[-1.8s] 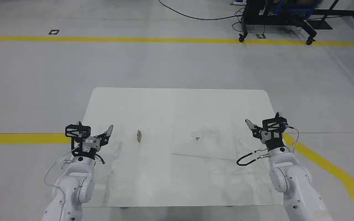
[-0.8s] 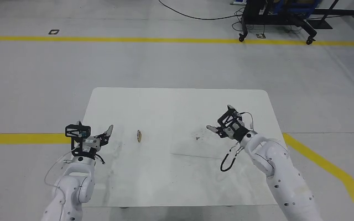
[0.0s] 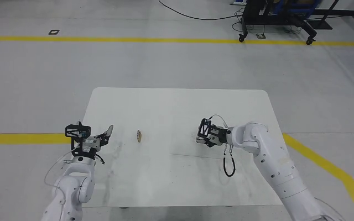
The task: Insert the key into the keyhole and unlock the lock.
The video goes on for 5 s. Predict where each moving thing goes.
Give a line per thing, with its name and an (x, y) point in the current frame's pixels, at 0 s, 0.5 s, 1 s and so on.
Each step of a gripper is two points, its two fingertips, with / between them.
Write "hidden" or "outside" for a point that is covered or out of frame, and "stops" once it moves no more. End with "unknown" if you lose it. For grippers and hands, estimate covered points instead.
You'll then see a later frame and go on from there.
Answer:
small silver key: (197, 139) (197, 140) (197, 138) (199, 135) (194, 131) (187, 127) (187, 127) (185, 127) (184, 127) (181, 127) (175, 127)
robot's left gripper: (84, 121)/(119, 126) (84, 121)/(119, 126) (84, 121)/(119, 126) (84, 121)/(119, 126) (84, 121)/(119, 126) (84, 121)/(119, 126) (117, 126)/(132, 134) (163, 138)/(154, 142) (180, 130)/(177, 139) (184, 129)/(184, 131) (186, 131)/(186, 131)
robot's right gripper: (198, 145)/(203, 129) (196, 145)/(197, 137) (197, 139)/(197, 139) (200, 136)/(200, 135) (193, 138)/(193, 137) (191, 125)/(191, 125) (188, 124)/(188, 124) (191, 122)/(191, 121) (189, 124)/(189, 124) (186, 125)/(186, 125) (185, 127)/(185, 126)

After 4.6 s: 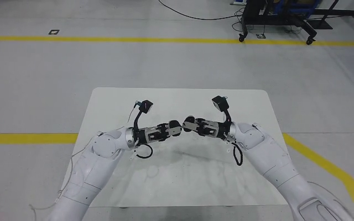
small silver key: (181, 127) (174, 127) (167, 130) (167, 138) (174, 145) (176, 144) (177, 145) (203, 119) (222, 101) (228, 99) (228, 99)
robot's left gripper: (185, 129)/(185, 132) (184, 130)/(184, 131) (173, 131)/(173, 131) (169, 145)/(169, 145) (178, 148)/(178, 148) (179, 147)/(179, 148) (180, 148)/(180, 149) (173, 138)/(176, 149) (161, 127)/(165, 141) (117, 124)/(143, 139) (128, 126)/(153, 139)
robot's right gripper: (186, 125)/(186, 125) (186, 129)/(184, 124) (193, 135)/(187, 121) (190, 146)/(191, 129) (183, 153)/(183, 141) (182, 150)/(182, 143) (179, 147)/(179, 145) (188, 134)/(188, 134) (234, 102)/(234, 102) stops

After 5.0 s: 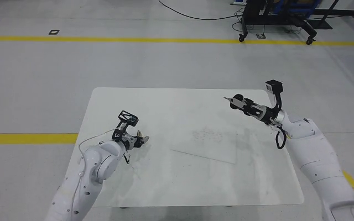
small silver key: (228, 99) (228, 99) (228, 99) (228, 99) (228, 99) (228, 99) (228, 98) (227, 97) (220, 99) (206, 104) (192, 109)
brass padlock: (139, 136) (139, 136) (143, 137) (147, 138) (148, 139) (149, 141) (151, 139) (156, 133) (159, 126) (160, 117) (161, 108)
robot's left gripper: (128, 126)/(153, 139) (139, 130)/(146, 133) (146, 133)/(147, 134) (152, 135)/(152, 135) (152, 136)/(153, 137) (147, 134)/(155, 140) (149, 136)/(149, 137) (159, 126)/(159, 126) (164, 114)/(164, 114) (165, 111)/(165, 111) (163, 102)/(163, 102)
robot's right gripper: (234, 102)/(234, 102) (234, 102)/(234, 102) (234, 102)/(234, 102) (234, 102)/(234, 102) (234, 102)/(234, 102) (234, 102)/(234, 102) (234, 102)/(234, 102) (234, 102)/(234, 102) (219, 102)/(219, 102) (211, 105)/(211, 105) (194, 109)/(194, 109)

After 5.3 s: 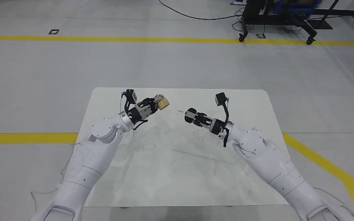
small silver key: (183, 112) (178, 112) (177, 111) (175, 112) (176, 110) stops
brass padlock: (161, 102) (166, 102) (167, 102) (169, 103) stops
robot's left gripper: (169, 99)/(169, 99) (172, 97)/(172, 97) (174, 100)/(174, 100) (176, 100)/(176, 100) (176, 100)/(176, 99) (176, 100)/(176, 100) (175, 100)/(175, 99) (176, 100)/(176, 100) (175, 99)/(175, 99) (175, 100)/(175, 99) (177, 101)/(177, 101)
robot's right gripper: (188, 114)/(188, 114) (183, 114)/(183, 114) (180, 114)/(180, 114) (178, 114)/(178, 114) (181, 110)/(182, 110) (181, 110)/(181, 110) (178, 113)/(178, 113) (178, 112)/(179, 112) stops

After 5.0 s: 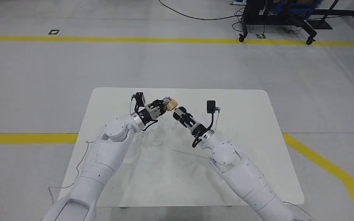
robot's left gripper: (177, 101)/(177, 101) (177, 102)/(177, 102) (176, 102)/(176, 102) (178, 105)/(178, 104) (181, 106)/(181, 105) (181, 105)/(181, 104) (181, 104)/(181, 104) (183, 106)/(183, 106) (184, 107)/(184, 107) (184, 107)/(184, 106) (182, 104)/(182, 103)
robot's right gripper: (178, 110)/(178, 110) (179, 108)/(179, 109) (181, 104)/(184, 116) (189, 103)/(184, 110) (179, 109)/(179, 109) (180, 108)/(180, 108) (181, 115)/(177, 122) (178, 115)/(175, 122) (178, 115)/(178, 116) (183, 110)/(182, 111) (185, 109)/(185, 110)

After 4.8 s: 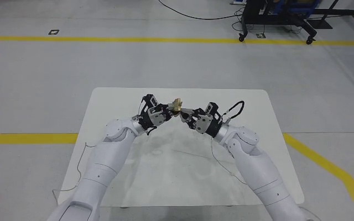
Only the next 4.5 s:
small silver key: (180, 109) (165, 108) (171, 111) (175, 112) (178, 110) (179, 111) (180, 112) (181, 111) (183, 108) (192, 127)
brass padlock: (176, 106) (163, 103) (166, 106) (171, 105) (174, 103) (174, 104) (175, 105) (175, 105) (176, 103) (188, 121)
robot's left gripper: (185, 107)/(185, 107) (176, 99)/(176, 99) (172, 102)/(172, 102) (178, 101)/(178, 101) (181, 98)/(181, 98) (182, 98)/(182, 98) (182, 100)/(182, 100) (181, 101)/(181, 100) (178, 99)/(178, 99) (190, 114)/(190, 114)
robot's right gripper: (183, 111)/(182, 112) (197, 103)/(196, 105) (208, 95)/(195, 114) (201, 103)/(191, 122) (187, 109)/(184, 115) (184, 110)/(182, 114) (182, 110)/(182, 111) (184, 112)/(184, 113) (195, 102)/(188, 115) (265, 79)/(240, 94)

